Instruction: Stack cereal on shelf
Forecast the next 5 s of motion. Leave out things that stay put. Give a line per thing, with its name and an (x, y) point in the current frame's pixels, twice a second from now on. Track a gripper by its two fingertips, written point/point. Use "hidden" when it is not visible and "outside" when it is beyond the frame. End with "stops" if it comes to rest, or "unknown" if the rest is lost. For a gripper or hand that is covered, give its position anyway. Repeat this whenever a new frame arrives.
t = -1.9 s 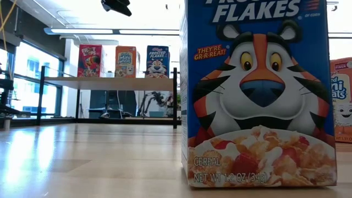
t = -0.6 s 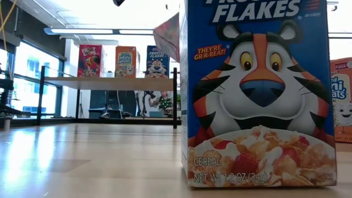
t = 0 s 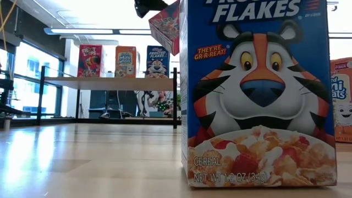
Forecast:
red Froot Loops cereal box: (176, 24) (177, 30) (170, 15) (168, 11) (167, 8) (165, 5) (164, 1) (156, 0) (149, 0) (141, 0) (126, 1)
robot's left gripper: (171, 9)/outside (179, 11)/outside (179, 10)/outside (181, 7)/outside (181, 5)/outside (181, 4)/outside outside outside outside outside outside
robot's right gripper: (204, 20)/(202, 29) (205, 24)/(202, 33) (201, 15)/(199, 25) (198, 11)/(196, 21) (198, 10)/(196, 20) (198, 6)/(196, 20) outside/(201, 12) outside/(226, 3) (253, 6)/(244, 23) (277, 25)/(264, 41) (285, 34)/(271, 50)

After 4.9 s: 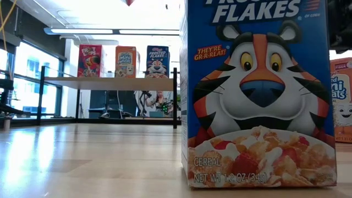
red Froot Loops cereal box: (129, 0) (113, 5) (106, 28) (105, 48) (105, 61) (109, 72) (114, 82) (119, 92) (118, 98) (118, 101) (117, 102)
robot's left gripper: outside outside (105, 20)/(104, 12) (105, 40)/(104, 33) (104, 53)/(102, 47) (110, 45)/(109, 39) (118, 55)/(118, 50) (119, 80)/(119, 78) (118, 89)/(119, 86) (117, 90)/(118, 87) (115, 92)/(116, 88)

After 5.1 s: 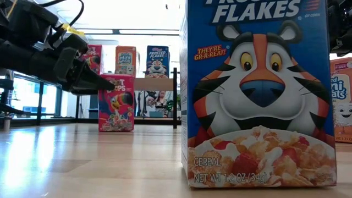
red Froot Loops cereal box: (117, 102) (117, 102) (117, 102) (117, 102) (117, 102) (117, 102) (117, 102) (115, 102) (102, 89) (78, 65) (71, 54)
robot's left gripper: (114, 91)/(115, 87) (114, 79)/(114, 75) (118, 59)/(119, 53) (116, 43)/(118, 35) (120, 60)/(123, 51) (120, 77)/(124, 70) (119, 86)/(123, 82) (119, 87)/(121, 84) (109, 78)/(109, 74) (79, 54)/(76, 50) (78, 32)/(73, 30)
robot's right gripper: (285, 39)/(271, 54) (285, 39)/(271, 54) (285, 39)/(271, 54) (285, 40)/(271, 55) (285, 41)/(271, 55) (285, 41)/(271, 56) (285, 41)/(271, 56) (285, 41)/(271, 56) (285, 42)/(271, 56) (285, 45)/(271, 59) (286, 48)/(272, 62)

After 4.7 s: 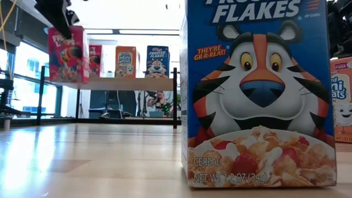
red Froot Loops cereal box: (69, 54) (73, 54) (78, 53) (83, 52) (83, 54) (84, 57) (85, 59) stops
robot's left gripper: (76, 43)/(72, 39) (80, 26)/(76, 25) (84, 28)/(81, 27) (87, 39)/(83, 38) (90, 46)/(87, 44) (90, 47)/(86, 45) (90, 48)/(86, 45) (90, 43)/(87, 41) (90, 31)/(89, 29) (97, 24)/(96, 18) (101, 13)/(99, 3)

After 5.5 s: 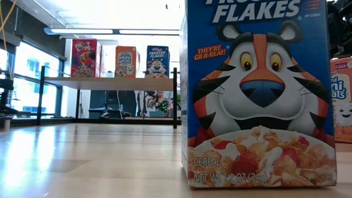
orange Mini Wheats cereal box: (338, 101) (338, 101) (338, 101) (338, 101) (338, 101) (338, 101) (338, 101) (338, 101) (338, 100) (331, 90) (294, 50)
robot's left gripper: outside outside outside (144, 1)/outside outside outside stops
robot's right gripper: (286, 48)/(272, 62) (284, 48)/(271, 64) (277, 28)/(269, 52) outside/(270, 10) (276, 7)/(279, 30) (302, 31)/(312, 48) (325, 44)/(335, 56) (336, 65)/(344, 71) (349, 81)/outside (351, 81)/outside (302, 36)/(305, 43)

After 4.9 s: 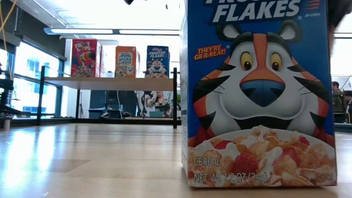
orange Mini Wheats cereal box: (305, 55) (247, 28) (198, 11) (186, 30) (181, 38) (180, 37) (176, 35) (169, 33) (162, 31) (159, 30) (159, 29)
robot's left gripper: outside outside outside (142, 7)/outside (148, 27)/(144, 12) (167, 18)/(163, 2) (169, 18)/(165, 3) (170, 17)/(167, 1) (170, 16)/outside (170, 15)/(168, 1) (170, 14)/(168, 3)
robot's right gripper: (320, 47)/(322, 53) (249, 9)/(252, 18) (221, 5)/(223, 15) (208, 22)/(209, 30) (204, 27)/(203, 35) (204, 27)/(204, 35) (200, 25)/(199, 33) (195, 27)/(196, 34) (190, 25)/(192, 33) (187, 22)/(189, 30) (187, 22)/(188, 30)

